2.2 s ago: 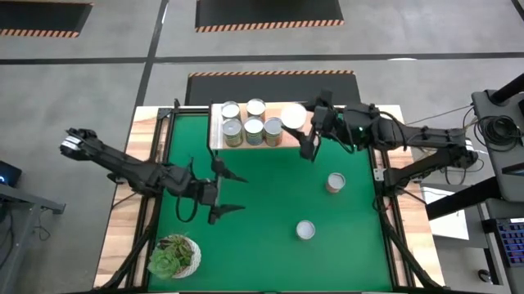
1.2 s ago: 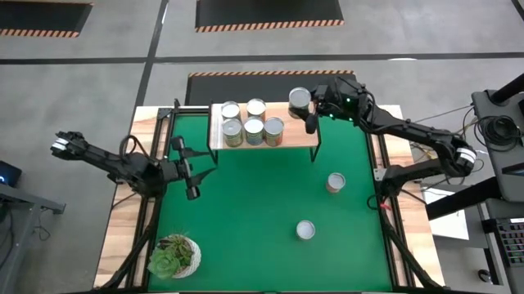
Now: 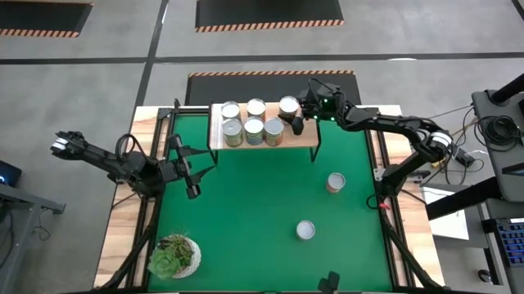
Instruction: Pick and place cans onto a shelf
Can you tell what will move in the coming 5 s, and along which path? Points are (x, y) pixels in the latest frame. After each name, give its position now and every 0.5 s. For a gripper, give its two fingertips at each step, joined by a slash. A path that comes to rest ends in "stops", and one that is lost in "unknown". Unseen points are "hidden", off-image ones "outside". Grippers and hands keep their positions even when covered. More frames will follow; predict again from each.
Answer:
large tin can: (288, 110) (289, 112) (289, 112) (287, 112) (279, 113) (274, 113) stops
robot's left gripper: (211, 151)/(215, 164) (211, 151)/(215, 164) (211, 151)/(215, 163) (211, 151)/(215, 164) (211, 151)/(215, 164) (211, 151)/(216, 164) (211, 149)/(216, 162) (223, 145)/(223, 145) (232, 115)/(232, 115) (234, 109)/(234, 109) (226, 107)/(226, 107)
robot's right gripper: (278, 113)/(284, 99) (285, 110)/(291, 95) (301, 108)/(307, 97) (302, 112)/(302, 112) (289, 109)/(289, 109) (278, 108)/(279, 107) (285, 98)/(285, 97) (284, 126)/(284, 126) (297, 142)/(297, 142) stops

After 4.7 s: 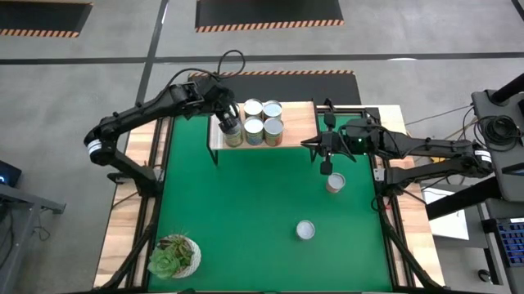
robot's left gripper: (229, 105)/(229, 105) (227, 108)/(227, 108) (226, 106)/(226, 106) (228, 107)/(228, 107) (229, 105)/(229, 105) (232, 124)/(232, 124) (231, 126)/(231, 126) (233, 126)/(233, 126) (235, 126)/(235, 126) (235, 125)/(235, 125) (240, 128)/(240, 128)

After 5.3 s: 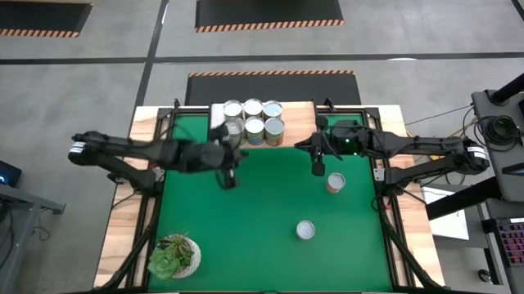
small red can: (335, 183) (335, 183) (335, 183) (335, 183) hidden hidden (302, 147) (301, 140) (299, 129) (298, 123) (297, 123)
robot's left gripper: (249, 153)/(249, 153) (239, 180)/(239, 180) (238, 180)/(238, 180) (238, 180)/(238, 180) (238, 180)/(238, 180) (238, 180)/(238, 180) (239, 179)/(239, 179) (228, 165)/(228, 165) (227, 167)/(227, 167) stops
robot's right gripper: (294, 145)/(294, 145) (315, 180)/(315, 180) (338, 180)/(338, 179) (331, 189)/(341, 177) (329, 190)/(339, 177) (327, 193)/(336, 182) (304, 175)/(312, 160) (304, 133)/(313, 119) (294, 131)/(304, 116) (300, 123)/(308, 111) (296, 118)/(296, 118)

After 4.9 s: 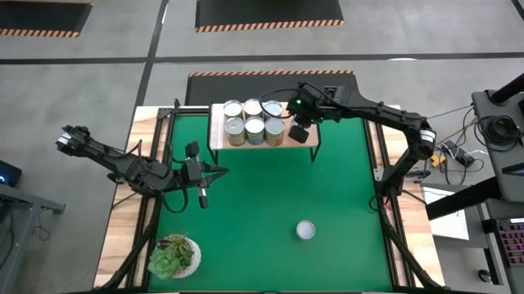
robot's left gripper: (229, 169)/(229, 169) (229, 170)/(229, 170) (229, 170)/(229, 170) (229, 170)/(229, 170) (229, 171)/(229, 171) (229, 171)/(229, 171) (229, 171)/(229, 171) (229, 171)/(229, 171) (229, 173)/(229, 173) (229, 174)/(229, 174) (249, 210)/(249, 210)
robot's right gripper: (296, 117)/(297, 116) (297, 114)/(297, 114) (304, 112)/(305, 112) (302, 123)/(303, 123) (302, 121)/(302, 121) (298, 123)/(298, 123) (298, 120)/(298, 120) (297, 116)/(297, 116) (308, 169)/(308, 169) (320, 225)/(321, 218) (316, 223)/(316, 218)

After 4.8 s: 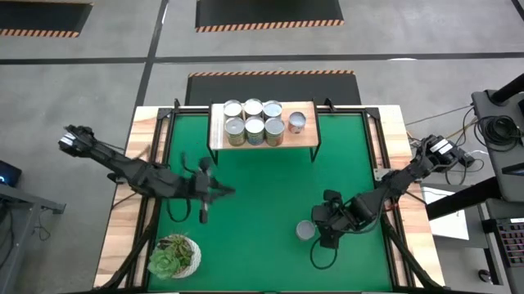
small tin can: (305, 230) (304, 231) (304, 231) (304, 231) (305, 232) (304, 232) (302, 230) (300, 229) (300, 229) (301, 227) (302, 216)
robot's left gripper: (236, 190)/(236, 190) (279, 224)/(279, 224) (292, 234)/(292, 234) (298, 236)/(298, 236) (294, 218)/(294, 218) (295, 244)/(295, 244) (292, 226)/(292, 226) (289, 230)/(289, 230) stops
robot's right gripper: (316, 227)/(317, 218) (309, 224)/(309, 223) (311, 222)/(311, 222) (310, 223)/(310, 223) (316, 237)/(316, 237) (311, 225)/(311, 225) (312, 235)/(312, 235) (312, 230)/(312, 230) (315, 232)/(316, 228) (303, 241)/(304, 223) (300, 240)/(301, 225)

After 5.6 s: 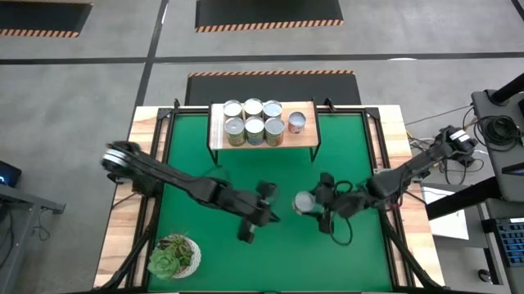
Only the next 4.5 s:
small tin can: (304, 203) (306, 156) (300, 136) (300, 134) stops
robot's left gripper: (280, 221)/(280, 221) (247, 187)/(247, 187) (232, 178)/(232, 178) (236, 180)/(236, 180) (236, 181)/(236, 181) (238, 182)/(238, 182) (238, 182)/(238, 182) (238, 182)/(238, 182) (237, 158)/(237, 158) (236, 130)/(236, 130)
robot's right gripper: (302, 214)/(303, 198) (304, 163)/(308, 149) (299, 147)/(303, 133) (298, 144)/(303, 126) (301, 139)/(306, 122) (314, 146)/(317, 134) (311, 132)/(311, 132) (309, 124)/(309, 124) (306, 131)/(306, 131) (305, 137)/(305, 137)

